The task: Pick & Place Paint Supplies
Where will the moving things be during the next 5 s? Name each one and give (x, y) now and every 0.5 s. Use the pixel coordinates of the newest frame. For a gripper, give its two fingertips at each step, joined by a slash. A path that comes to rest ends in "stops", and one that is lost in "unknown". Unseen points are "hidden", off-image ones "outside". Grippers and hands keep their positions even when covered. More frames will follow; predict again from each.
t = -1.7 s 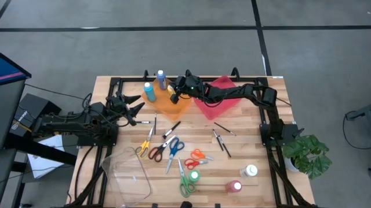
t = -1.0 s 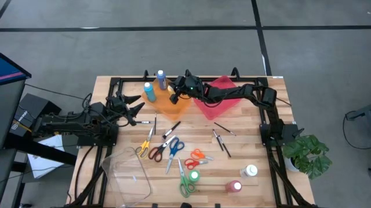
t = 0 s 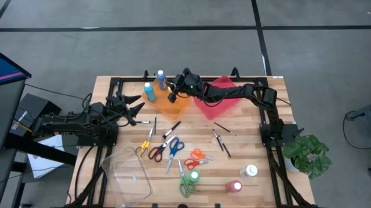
robot's right gripper: (165, 82)/(166, 80) (167, 88)/(169, 85) (168, 90)/(174, 82) (169, 92)/(176, 84) (171, 95)/(178, 88) (172, 93)/(179, 87) (170, 97)/(177, 89) (172, 97)/(180, 90) (172, 97)/(180, 89) (173, 95)/(181, 88) (172, 92)/(180, 85)

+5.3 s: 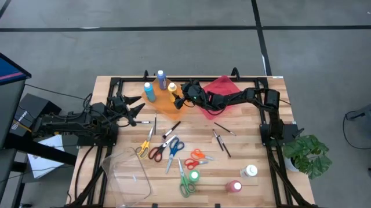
robot's right gripper: (172, 93)/(180, 85) (171, 94)/(179, 86) (172, 95)/(180, 87) (170, 92)/(178, 84) (169, 89)/(177, 82) (169, 88)/(176, 81) (170, 86)/(174, 82) (170, 85)/(173, 83) (169, 80)/(172, 78) stops

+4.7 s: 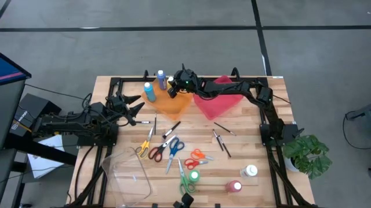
green paint bottle: (194, 176) (194, 176) (194, 176) (194, 176) (194, 176) (194, 176) (194, 176) (194, 176) (194, 175) (187, 154) (177, 129)
robot's right gripper: (169, 80)/(172, 78) (170, 80)/(172, 77) (168, 82)/(173, 77) (177, 82)/(183, 73) (202, 126)/(205, 115) (193, 169)/(191, 156) (190, 182)/(187, 169) (188, 184)/(185, 172) (188, 181)/(187, 174) (185, 173)/(185, 168) (177, 134)/(177, 130)

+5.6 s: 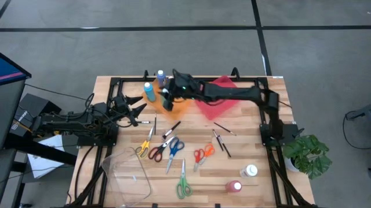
robot's right gripper: (158, 93)/(159, 89) (154, 85)/(156, 82) (154, 88)/(156, 85) (154, 89)/(156, 84) (150, 89)/(154, 80) (194, 92)/(199, 82) (229, 135)/(234, 126) (248, 165)/(253, 156) (249, 170)/(255, 162) (251, 175)/(257, 166) (253, 172)/(257, 166)

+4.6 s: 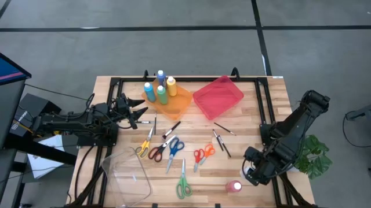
white paint bottle: (249, 171) (249, 169) (248, 168) (243, 167) (240, 167) (240, 168) (240, 168) (238, 163) (236, 157) (230, 144) (212, 116)
robot's right gripper: (251, 175)/(257, 166) (254, 171)/(257, 165) (252, 168)/(255, 164) (246, 168)/(251, 159) (242, 149)/(251, 145) (236, 150)/(245, 149) (237, 153)/(246, 152) (237, 154)/(242, 154) (235, 151)/(239, 151) (224, 131)/(228, 130) (199, 98)/(203, 96)

